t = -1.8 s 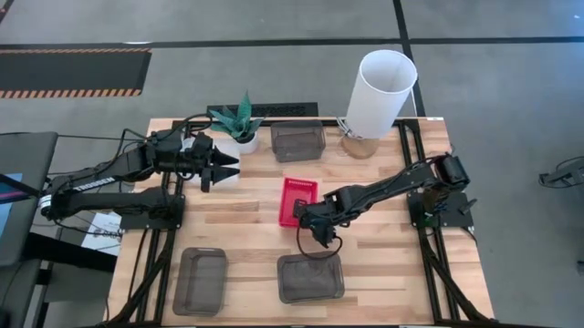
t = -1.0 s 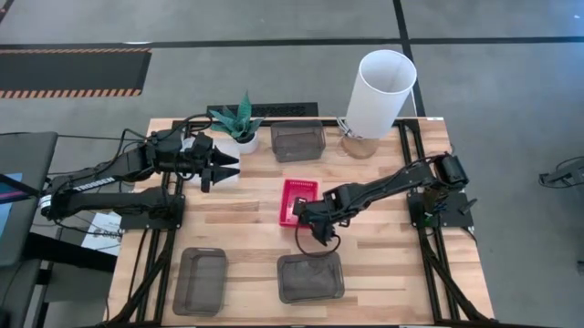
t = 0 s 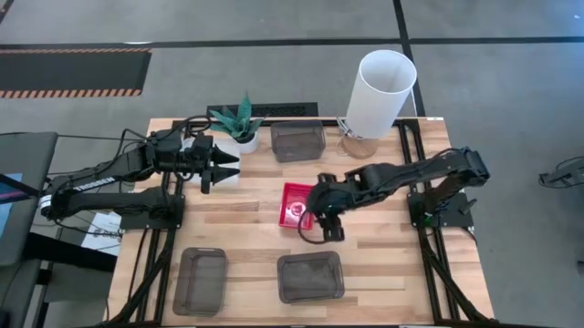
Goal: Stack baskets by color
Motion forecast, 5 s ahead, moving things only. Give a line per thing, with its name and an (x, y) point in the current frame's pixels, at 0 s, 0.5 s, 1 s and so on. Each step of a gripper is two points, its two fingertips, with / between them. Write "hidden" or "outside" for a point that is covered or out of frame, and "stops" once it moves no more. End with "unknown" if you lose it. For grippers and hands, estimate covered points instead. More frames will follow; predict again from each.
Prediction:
gray basket: (310, 277) (310, 277) (310, 277) (310, 277) (300, 249) (290, 221) (288, 216) (299, 221) (298, 219) (287, 209) (284, 209)
robot's left gripper: (239, 160)/(240, 170) (241, 162)/(242, 173) (245, 170)/(243, 181) (245, 171)/(243, 182) (245, 172)/(243, 182) (264, 185)/(260, 197) (281, 189)/(278, 202) (293, 184)/(289, 197) (292, 184)/(290, 197) (285, 188)/(283, 199) (284, 190)/(284, 190)
robot's right gripper: (314, 222)/(313, 207) (331, 266)/(328, 250) (321, 265)/(322, 250) (319, 261)/(320, 254) (318, 244)/(318, 244) (309, 204)/(309, 204) (304, 194)/(304, 194) (307, 194)/(307, 194) (305, 193)/(305, 193) (299, 186)/(299, 186) (295, 185)/(295, 184)

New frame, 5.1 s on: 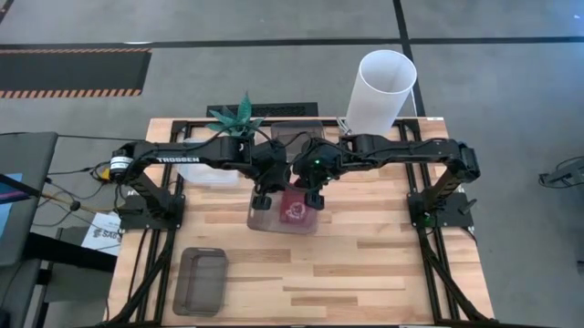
gray basket: (284, 210) (286, 193) (293, 156) (302, 129) (302, 122) (301, 128) (300, 131) (299, 136) (297, 140) stops
robot's left gripper: (284, 190)/(284, 190) (285, 175)/(285, 175) (288, 132)/(288, 132) (296, 108)/(296, 108) (295, 104)/(295, 104) (292, 112)/(292, 112) (292, 113)/(292, 113) (293, 118)/(293, 118) (293, 120)/(293, 121) (293, 110)/(294, 122) (288, 117)/(291, 132)
robot's right gripper: (295, 186)/(295, 184) (318, 181)/(321, 168) (339, 164)/(345, 150) (340, 174)/(345, 163) (339, 191)/(344, 181) stops

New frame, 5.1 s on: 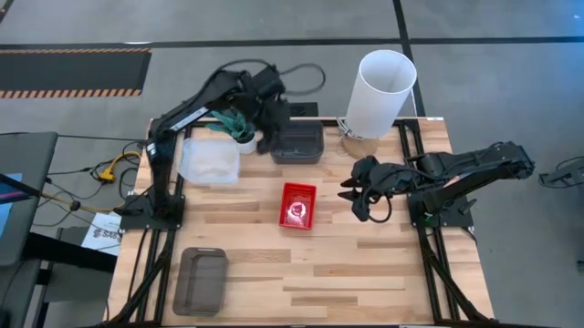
gray basket: (200, 282) (200, 282) (200, 282) (200, 280) (200, 278) (199, 276) (199, 275) (199, 275) (205, 277) (227, 257) (256, 220)
robot's left gripper: (281, 132)/(282, 147) (227, 198)/(225, 213) (196, 230)/(197, 243) (202, 238)/(201, 252) (194, 240)/(200, 253) (179, 233)/(191, 239) (172, 243)/(185, 248) (172, 259)/(186, 264) (187, 267)/(197, 272) (209, 263)/(209, 263) (248, 197)/(248, 197)
robot's right gripper: (338, 195)/(341, 186) (337, 199)/(340, 189) (332, 191)/(335, 181) (330, 189)/(334, 180) (331, 190)/(334, 180) (331, 190)/(334, 180) (331, 190)/(334, 180) (329, 195)/(332, 184) (327, 197)/(329, 186) (341, 202)/(341, 191) (348, 173)/(348, 161)

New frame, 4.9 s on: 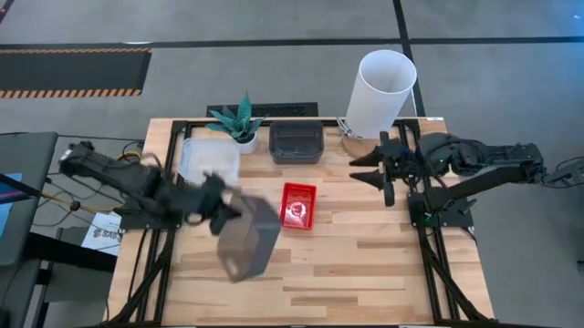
gray basket: (297, 142) (297, 142) (297, 142) (296, 142) (295, 142) (290, 145) (284, 148) (281, 150) (288, 150) (294, 150) (289, 153)
gray basket: (248, 237) (287, 155) (296, 127) (293, 129) (290, 131) (286, 135) (282, 140) (280, 143) (287, 142) (295, 141) (286, 144)
gray basket: (297, 144) (297, 144) (297, 144) (296, 144) (295, 144) (290, 147) (284, 150) (281, 152) (288, 152) (294, 152) (289, 154)
robot's left gripper: (241, 215)/(241, 215) (282, 133)/(282, 133) (300, 102)/(300, 102) (294, 112)/(294, 112) (292, 109)/(292, 109) (287, 122)/(287, 122) (286, 126)/(286, 126) (283, 128)/(283, 128) (300, 128)/(300, 128) (298, 120)/(298, 120) (286, 121)/(286, 121)
robot's right gripper: (350, 177)/(350, 165) (335, 176)/(337, 166) (334, 166)/(339, 159) (336, 159)/(339, 154) (335, 160)/(339, 155) (336, 162)/(339, 157) (339, 167)/(343, 161) (344, 170)/(347, 165) stops

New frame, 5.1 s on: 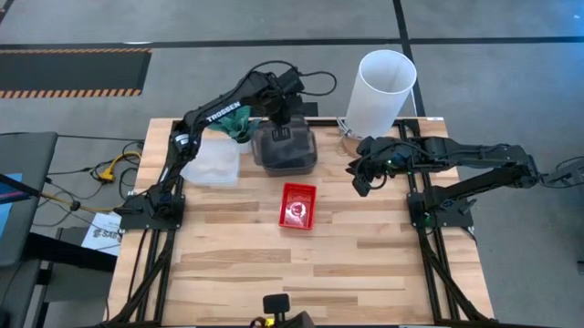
pink basket: (297, 206) (297, 206) (297, 206) (297, 206) (297, 206) (297, 206) (297, 206) (296, 207) (291, 212) (288, 215) (287, 215)
gray basket: (288, 153) (278, 155) stops
gray basket: (284, 144) (275, 149) (275, 154) stops
gray basket: (288, 155) (278, 157) stops
robot's left gripper: (285, 122)/(285, 122) (278, 128)/(278, 128) (284, 134)/(284, 135) (301, 118)/(301, 131) (274, 121)/(277, 134) (256, 139)/(258, 153) (251, 147)/(254, 159) (248, 147)/(250, 159) (247, 151)/(249, 163) (247, 151)/(249, 164) (240, 149)/(242, 162)
robot's right gripper: (345, 171)/(349, 165) (345, 171)/(348, 166) (345, 171)/(348, 166) (345, 171)/(348, 166) (308, 184)/(310, 178) (307, 187)/(310, 182) (324, 177)/(324, 176) (315, 186)/(315, 186) (309, 191)/(309, 191) (311, 187)/(311, 187) (313, 200)/(313, 200)

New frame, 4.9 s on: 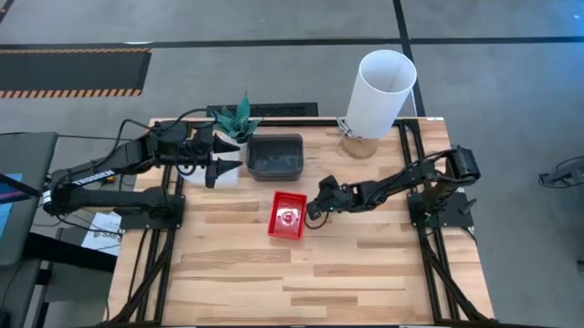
robot's left gripper: (240, 150)/(242, 163) (239, 151)/(241, 165) (237, 152)/(239, 166) (237, 148)/(238, 163) (220, 156)/(219, 168) (218, 175)/(217, 175) (220, 172)/(220, 172) (228, 175)/(228, 175) (227, 170)/(227, 170) stops
robot's right gripper: (314, 199)/(314, 199) (303, 201)/(303, 201) (303, 199)/(303, 199) (308, 186)/(308, 186) (342, 170)/(342, 170) (359, 179)/(359, 179) (366, 178)/(366, 178) stops

